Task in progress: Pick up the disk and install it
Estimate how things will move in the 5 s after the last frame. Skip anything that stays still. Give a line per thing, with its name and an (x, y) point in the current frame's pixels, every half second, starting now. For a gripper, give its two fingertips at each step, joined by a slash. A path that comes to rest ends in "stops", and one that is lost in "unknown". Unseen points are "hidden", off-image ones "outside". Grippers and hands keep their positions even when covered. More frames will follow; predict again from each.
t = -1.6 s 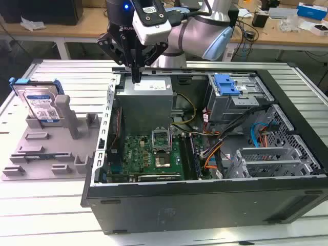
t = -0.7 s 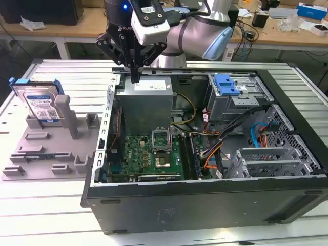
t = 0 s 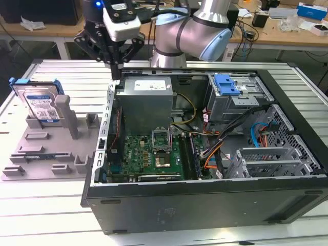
gripper: (119, 77)/(118, 77) (102, 75)/(102, 75) (93, 74)/(92, 74) (82, 72)/(82, 72) (73, 69)/(73, 69) (59, 68)/(59, 68) (48, 67)/(48, 67) (44, 67)/(44, 67) stops

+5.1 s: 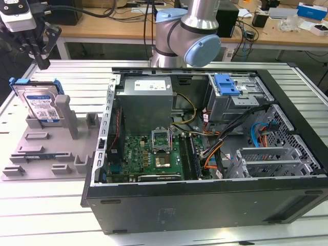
gripper: (44, 67)/(44, 67) (44, 67)/(44, 67) (44, 67)/(43, 67) (43, 67)/(43, 67) (44, 67)/(42, 68) (49, 65)/(35, 69) (50, 64)/(33, 70) (49, 64)/(33, 71) (48, 64)/(33, 71) (48, 64)/(35, 72) (48, 64)/(36, 73)

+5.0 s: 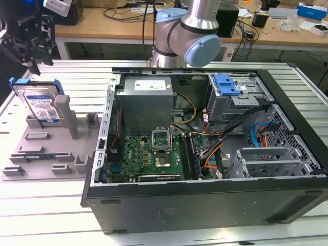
gripper: (48, 64)/(36, 73) (49, 65)/(38, 73) (47, 66)/(38, 75) (47, 67)/(39, 75) (47, 66)/(39, 75) (48, 65)/(41, 73) (41, 66)/(33, 74) (36, 68)/(29, 76) (32, 69)/(25, 78) (27, 71)/(21, 79) (26, 74)/(20, 82)

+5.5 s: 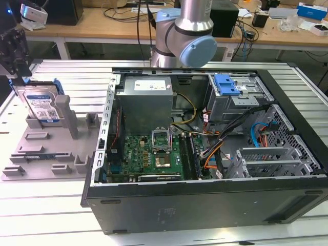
gripper: (26, 76)/(20, 85) (27, 78)/(20, 87) (27, 79)/(21, 87) (28, 80)/(22, 89) (29, 82)/(23, 91) (30, 84)/(24, 93) (31, 85)/(25, 94) (32, 87)/(26, 96) stops

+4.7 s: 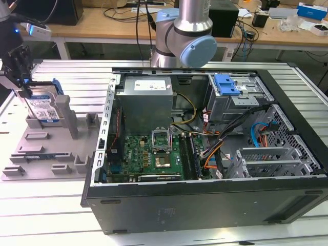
hard disk in blue caddy: (41, 103) (41, 103) (41, 103) (41, 103) (41, 102) (40, 101) (40, 100) (39, 98) (36, 90) (33, 83) (30, 75)
gripper: (31, 89)/(26, 96) (30, 90)/(26, 96) (30, 90)/(27, 96) (30, 90)/(27, 96) (30, 90)/(26, 97) (30, 91)/(26, 97) (29, 89)/(26, 96) (27, 84)/(24, 90) (25, 77)/(21, 84) (21, 69)/(17, 76) (18, 60)/(13, 67)

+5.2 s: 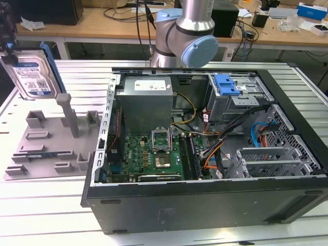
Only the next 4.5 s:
hard disk in blue caddy: (29, 72) (26, 63) (23, 53) (20, 45) (17, 35) (15, 27) (14, 25) (12, 28) (9, 32) (7, 35)
gripper: (16, 57)/(12, 63) (12, 47)/(8, 54) (8, 37)/(3, 43) (2, 25)/outside outside outside outside outside outside outside

